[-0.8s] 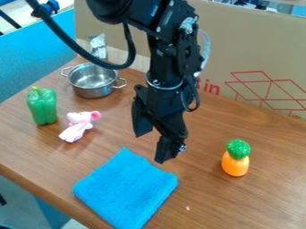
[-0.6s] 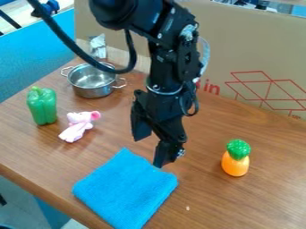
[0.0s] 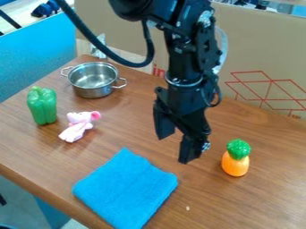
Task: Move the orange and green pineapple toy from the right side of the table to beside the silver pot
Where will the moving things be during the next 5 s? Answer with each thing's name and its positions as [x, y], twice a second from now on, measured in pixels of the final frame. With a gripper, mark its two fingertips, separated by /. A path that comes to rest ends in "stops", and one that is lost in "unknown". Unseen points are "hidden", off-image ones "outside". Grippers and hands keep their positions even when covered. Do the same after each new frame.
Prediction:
orange and green pineapple toy: [236, 158] [236, 158] [236, 158] [236, 158] [236, 158] [231, 158] [200, 123] [164, 101] [131, 89] [120, 94] [121, 95]
black robot gripper: [167, 136]/[187, 161] [197, 142]/[216, 170] [208, 140]/[227, 167] [218, 138]/[237, 164] [226, 142]/[240, 161] [221, 144]/[235, 161] [188, 113]/[202, 124] [153, 92]/[167, 101] [120, 83]/[134, 89] [108, 87]/[123, 93] [106, 84]/[125, 91]

